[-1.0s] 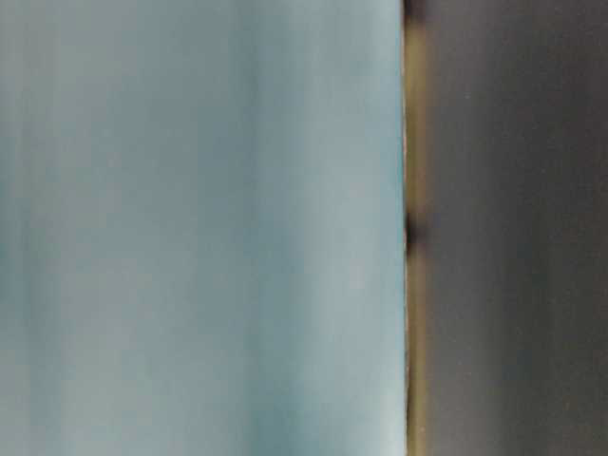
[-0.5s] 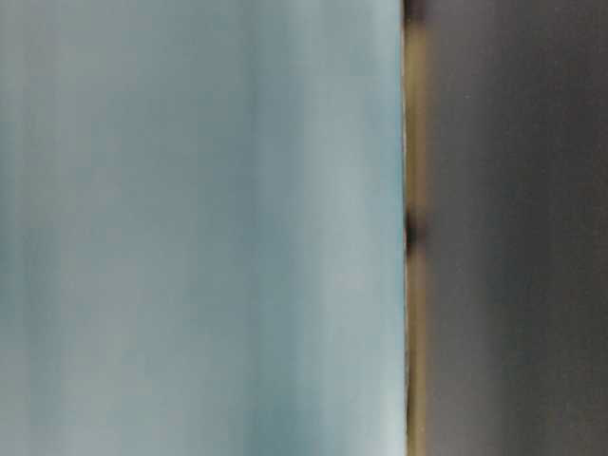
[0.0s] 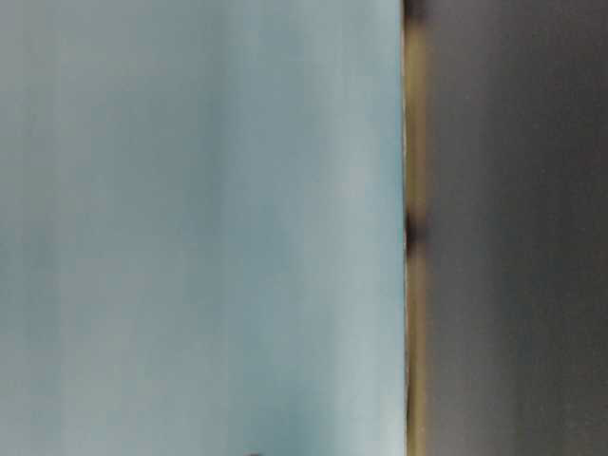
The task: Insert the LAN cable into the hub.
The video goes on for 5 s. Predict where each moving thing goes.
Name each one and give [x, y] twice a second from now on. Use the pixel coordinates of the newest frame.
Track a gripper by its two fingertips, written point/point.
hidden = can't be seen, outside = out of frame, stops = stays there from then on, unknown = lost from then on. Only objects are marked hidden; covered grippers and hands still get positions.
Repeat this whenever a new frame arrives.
grey USB hub: hidden hidden hidden hidden [606, 351] hidden [593, 366] [592, 363] [591, 360] [569, 355] [542, 346]
blue LAN cable: hidden hidden hidden hidden hidden hidden hidden hidden hidden [568, 97] [556, 106]
left gripper: outside outside [587, 378]/[606, 427] [603, 356]/[606, 418] [606, 345]/[606, 386] [597, 346]/[606, 376] [580, 341]/[606, 348] [578, 331]/[606, 337] [576, 326]/[606, 331] [550, 316]/[589, 318] [519, 296]/[562, 295]
right gripper: outside [325, 9]/[330, 7] [355, 21]/[361, 15] [359, 22]/[366, 16] [361, 20]/[366, 15] [436, 23]/[459, 9] [559, 58]/[590, 26] [606, 82]/[606, 53] [606, 89]/[606, 66] [577, 105]/[593, 94] [541, 135]/[566, 132]

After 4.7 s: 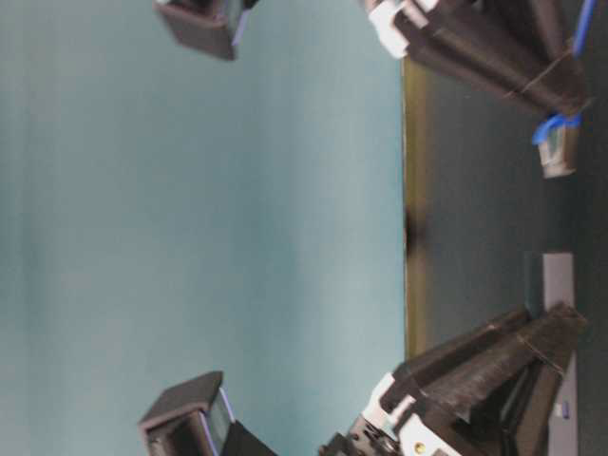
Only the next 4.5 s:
grey USB hub: [554, 352] [533, 341] [536, 336] [550, 335] [563, 340] [578, 347] [586, 350] [575, 343] [560, 336] [571, 344]
blue LAN cable: [568, 97] [547, 112] [547, 117] [557, 117] [574, 128] [587, 143] [591, 152] [573, 145] [551, 133] [570, 133]
left gripper: [532, 311]/[576, 311] [511, 286]/[552, 284] [513, 274]/[555, 273] [526, 270]/[570, 272] [540, 275]/[584, 279] [555, 282]/[597, 287] [562, 285]/[604, 290] [548, 273]/[591, 276] [531, 261]/[574, 261] [545, 276]/[589, 280]
right gripper: [557, 114]/[582, 110] [529, 149]/[555, 146] [527, 166]/[554, 163] [539, 169]/[565, 165] [555, 181]/[581, 178] [570, 199]/[596, 196] [577, 209]/[601, 207] [553, 210]/[604, 213] [522, 213]/[606, 222] [540, 218]/[606, 221]

